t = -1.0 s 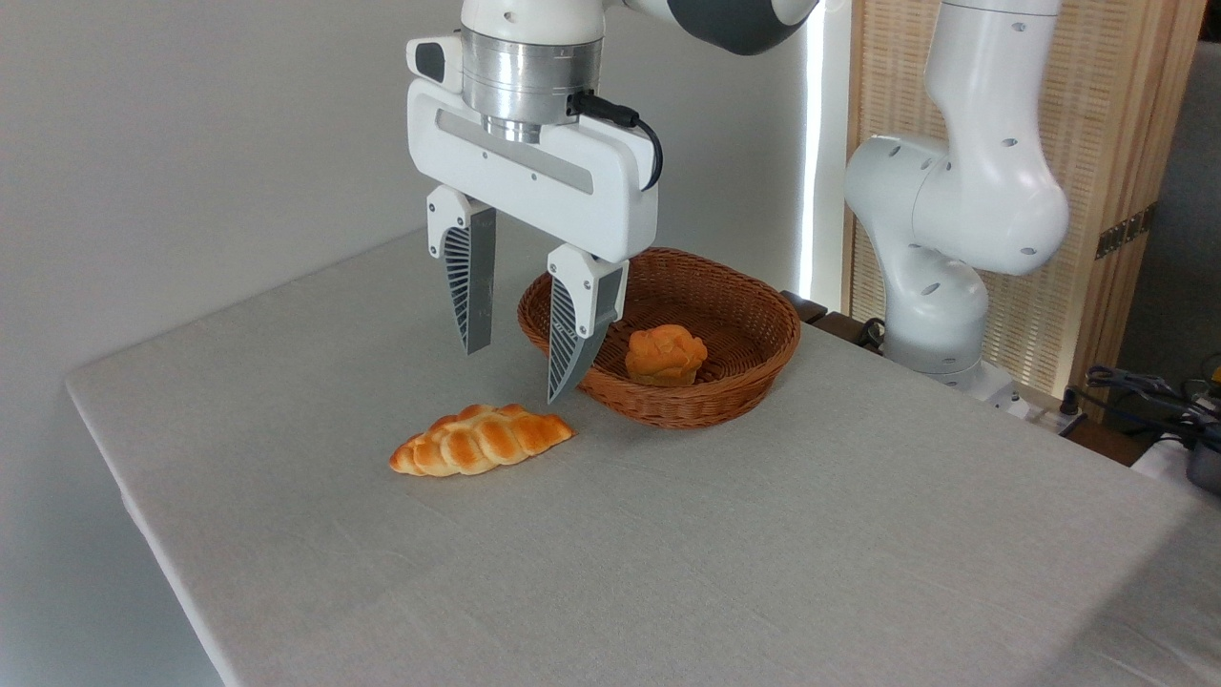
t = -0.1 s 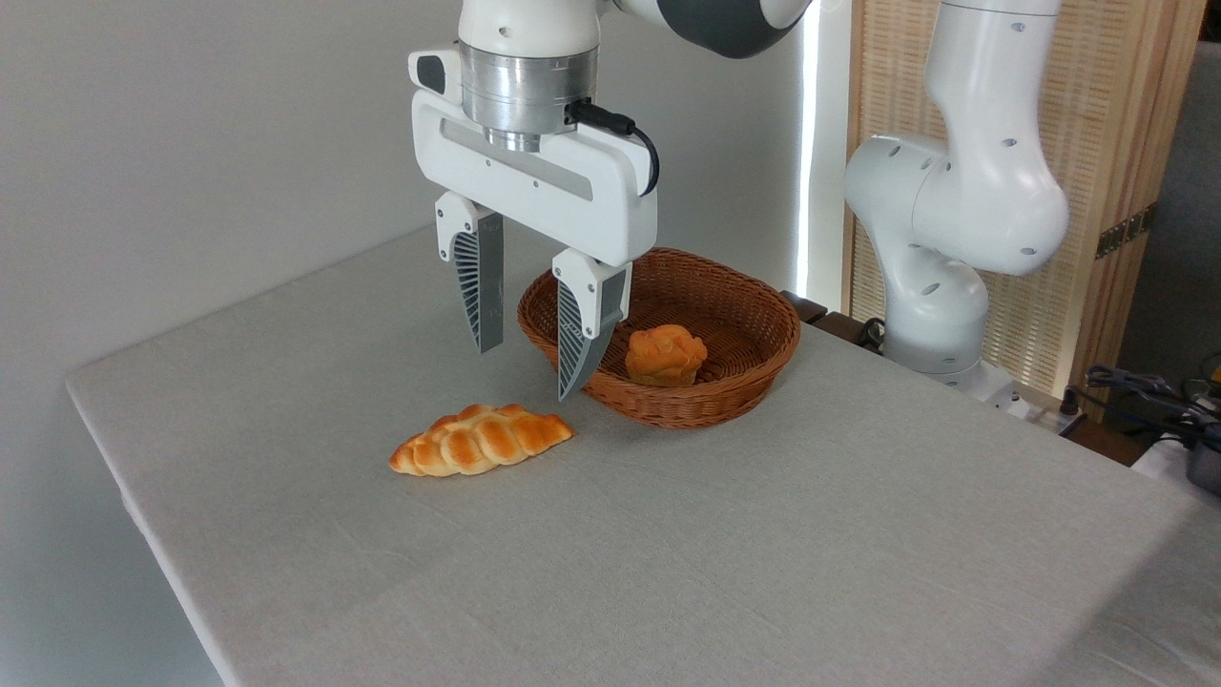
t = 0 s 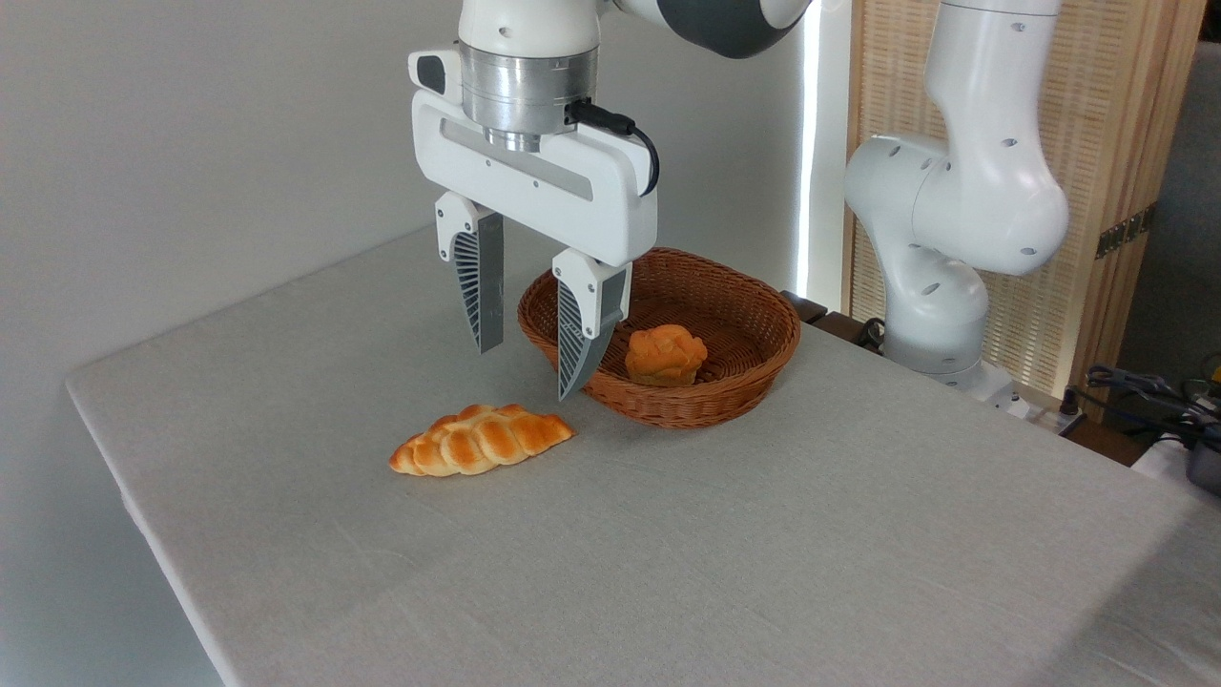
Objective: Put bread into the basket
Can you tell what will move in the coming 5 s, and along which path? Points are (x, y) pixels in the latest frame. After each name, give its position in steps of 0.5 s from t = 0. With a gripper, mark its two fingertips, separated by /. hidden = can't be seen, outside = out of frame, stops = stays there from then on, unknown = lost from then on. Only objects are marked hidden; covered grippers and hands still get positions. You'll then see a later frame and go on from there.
robot gripper with gray fingers: (483, 353)/(561, 401) (483, 353)/(561, 401) (483, 353)/(561, 401) (485, 351)/(559, 401) (498, 338)/(542, 399) (513, 352)/(537, 415) (486, 376)/(498, 437) (476, 393)/(485, 456) (479, 405)/(488, 466) (479, 415)/(486, 471) (487, 412)/(491, 444)

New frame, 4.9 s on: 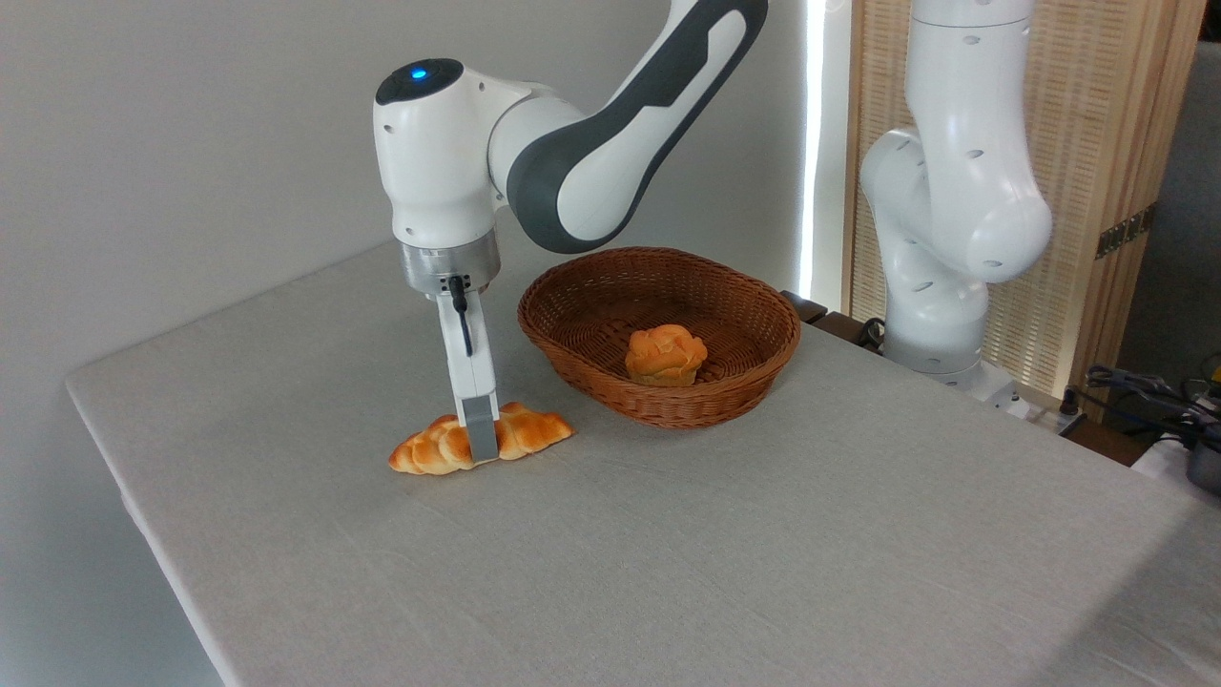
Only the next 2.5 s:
golden croissant bread: (481, 439) (514, 358) (560, 299) (626, 274) (650, 290) (647, 313)
robot gripper with gray fingers: (481, 427)/(485, 460) (514, 349)/(518, 380) (560, 291)/(564, 321) (626, 264)/(630, 295) (634, 253)/(640, 296) (576, 275)/(595, 325)

